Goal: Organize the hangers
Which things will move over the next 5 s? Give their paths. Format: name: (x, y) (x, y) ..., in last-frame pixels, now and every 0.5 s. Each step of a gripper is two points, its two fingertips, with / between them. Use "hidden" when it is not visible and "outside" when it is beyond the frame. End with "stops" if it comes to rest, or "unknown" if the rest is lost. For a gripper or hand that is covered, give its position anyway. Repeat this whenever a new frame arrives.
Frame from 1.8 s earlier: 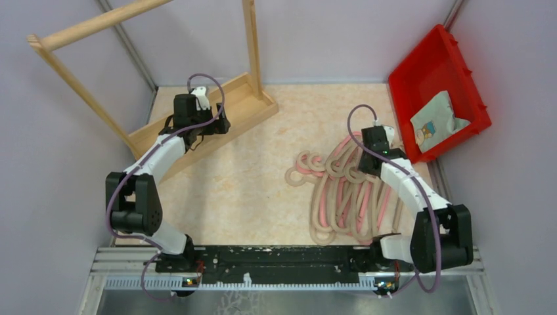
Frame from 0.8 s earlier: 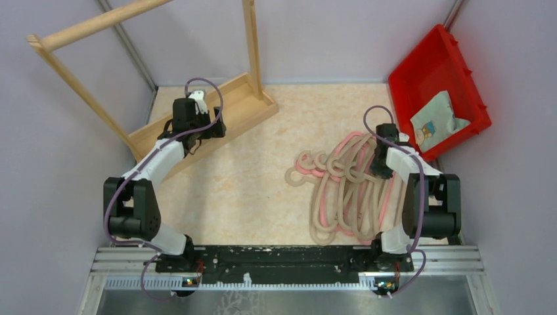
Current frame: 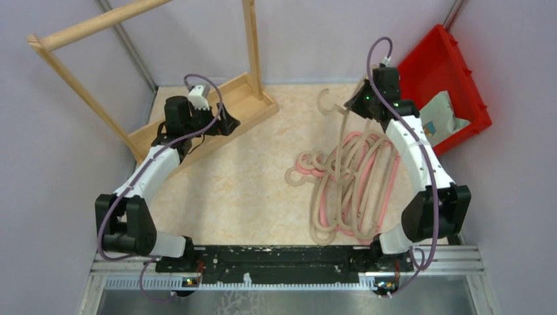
beige hanger: (350, 135) (310, 102) (290, 96) (288, 100) (257, 93) (226, 101) (207, 79) (194, 51) (193, 40) stops
robot's left gripper: (221, 121)/(240, 123) (265, 123)/(280, 132) (276, 133)/(293, 141) (280, 130)/(282, 130) (260, 127)/(261, 127) (233, 122)/(233, 122) (217, 117)/(218, 117) (201, 69)/(202, 69) (195, 57)/(196, 57) (208, 72)/(215, 71) (201, 83)/(221, 82)
robot's right gripper: (350, 106)/(351, 107) (308, 92)/(309, 93) (285, 77)/(286, 79) (286, 85)/(287, 86) (292, 89)/(304, 101) (333, 108)/(348, 119) (334, 115)/(349, 124) (334, 111)/(350, 121) (337, 110)/(353, 119) (339, 116)/(358, 127) (343, 142)/(365, 152)

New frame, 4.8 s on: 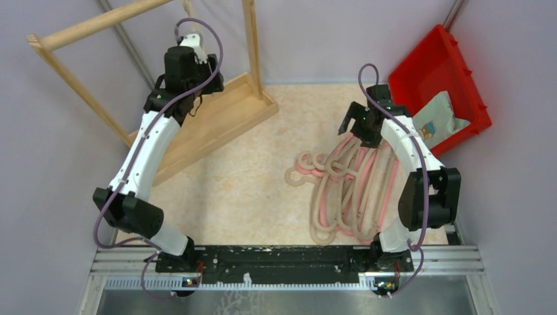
beige hanger: (359, 184) (359, 184) (356, 186) (348, 160) (332, 133) (292, 103) (286, 91) (288, 101) (283, 105) (279, 110) (235, 103)
robot's left gripper: (204, 79)/(222, 78) (203, 104)/(223, 104) (204, 107)/(224, 108) (211, 113)/(230, 115) (235, 122)/(249, 128) (263, 139)/(274, 147) (264, 136)/(278, 143) (261, 132)/(276, 140) (266, 135)/(277, 140) (269, 146)/(269, 146) (238, 164)/(239, 164)
robot's right gripper: (341, 133)/(362, 144) (350, 156)/(369, 165) (366, 164)/(372, 167) (368, 158)/(370, 159) (332, 102)/(333, 103) (297, 71)/(297, 73) (292, 75)/(293, 76) (295, 78)/(296, 79) (288, 74)/(288, 75) (283, 85)/(286, 91) (317, 84)/(327, 102)

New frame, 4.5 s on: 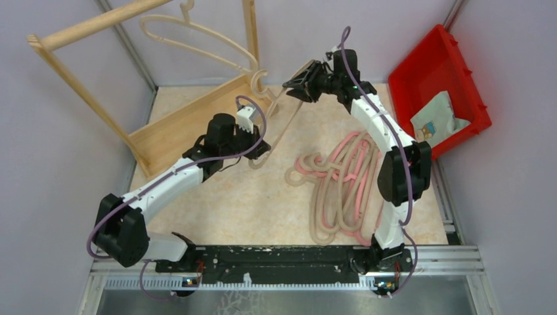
beige hanger: (198, 40) (198, 41) (199, 41) (199, 42) (198, 42) (196, 42) (193, 42) (197, 41) (206, 37) (219, 33) (235, 29)
beige hanger: (278, 110) (235, 103) (191, 96) (162, 87) (164, 73) (168, 65) (171, 58) (180, 47) (195, 39) (207, 34) (223, 29)
robot's left gripper: (269, 146)/(269, 146) (238, 164)/(238, 164) (200, 160)/(200, 160) (175, 119)/(175, 119) (178, 93)/(178, 93) (186, 97)/(186, 97) (185, 86)/(185, 86) (194, 75)/(194, 75) (206, 69)/(207, 69) (221, 62)/(221, 62) (237, 55)/(237, 55)
robot's right gripper: (283, 85)/(286, 92) (317, 84)/(327, 102) (316, 96)/(330, 112) (320, 97)/(332, 113) (327, 97)/(339, 113) (328, 102)/(339, 118) (327, 103)/(338, 119) (327, 103)/(338, 118) (330, 105)/(340, 120) stops

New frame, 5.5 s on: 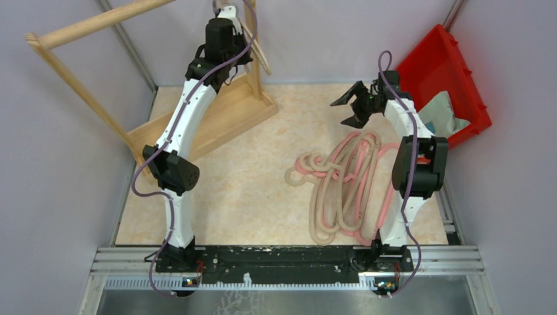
beige hanger: (237, 28) (243, 29) (236, 37) (219, 37) (189, 40) (180, 42) (173, 46) (167, 49) (176, 48) (180, 47) (188, 45)
robot's left gripper: (250, 52)/(251, 51) (261, 72)/(270, 73) (252, 70)/(252, 70) (233, 63)/(233, 63) (202, 73)/(202, 73) (197, 72)/(198, 71) (201, 78)/(211, 74) (194, 89)/(217, 85) (190, 80)/(217, 78) (175, 72)/(204, 70) (192, 66)/(219, 65)
robot's right gripper: (332, 105)/(342, 122) (332, 106)/(342, 122) (332, 109)/(343, 126) (332, 110)/(343, 127) (332, 110)/(342, 126) (332, 110)/(342, 126) (332, 110)/(342, 127) (332, 113)/(344, 130) (332, 120)/(345, 137) stops

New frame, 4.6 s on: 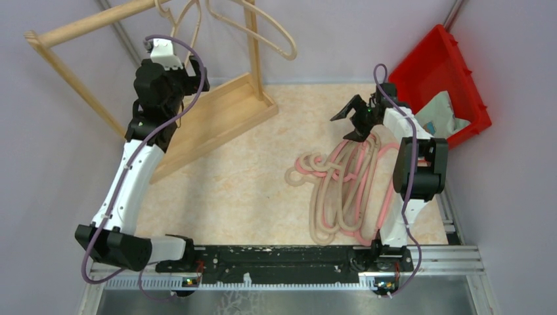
beige hanger: (252, 20) (250, 21) (250, 22) (249, 23) (245, 25) (239, 25) stops
beige hanger: (181, 47) (190, 44) (195, 40) (200, 36) (204, 61) (205, 106) (215, 137) (219, 155) (218, 155) (214, 157) (209, 148)
robot's left gripper: (176, 71)/(204, 68) (196, 65)/(221, 64) (197, 51)/(222, 51) (205, 53)/(227, 55) (208, 55)/(228, 55) (198, 57)/(220, 54) (197, 71)/(220, 69) (215, 133)/(235, 130) (216, 174)/(233, 169) (222, 171)/(234, 167) (226, 165)/(227, 165)
robot's right gripper: (332, 120)/(344, 137) (332, 120)/(344, 137) (332, 120)/(344, 137) (332, 120)/(344, 137) (332, 120)/(344, 136) (332, 120)/(343, 136) (332, 120)/(344, 137) (331, 125)/(344, 141) (330, 138)/(342, 155) stops

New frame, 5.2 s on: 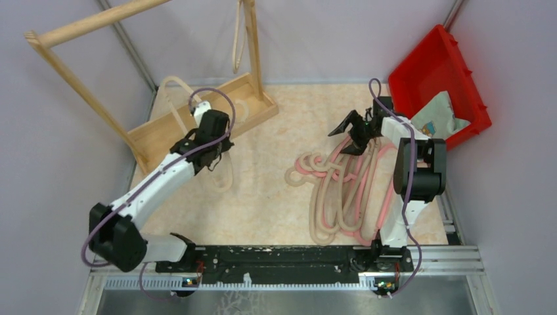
beige hanger: (238, 25) (238, 25) (238, 25) (238, 25) (239, 25) (239, 25) (241, 25) (247, 23) stops
beige hanger: (204, 129) (182, 88) (180, 54) (183, 41) (188, 38) (191, 34) (192, 34) (193, 43) (198, 44) (200, 43) (202, 43)
robot's left gripper: (223, 141)/(224, 140) (199, 100)/(201, 98) (204, 62)/(205, 61) (200, 39)/(201, 38) (206, 35)/(207, 33) (204, 27)/(204, 25) (203, 32)/(204, 21) (193, 42)/(199, 25) (163, 47)/(174, 32) (172, 87)/(187, 75) (175, 96)/(191, 86)
robot's right gripper: (330, 135)/(341, 151) (330, 131)/(341, 146) (330, 131)/(341, 146) (330, 129)/(342, 144) (331, 127)/(342, 142) (331, 127)/(342, 142) (331, 127)/(343, 143) (331, 128)/(344, 144) (340, 153)/(356, 166) (345, 155)/(354, 162) (346, 156)/(348, 157)

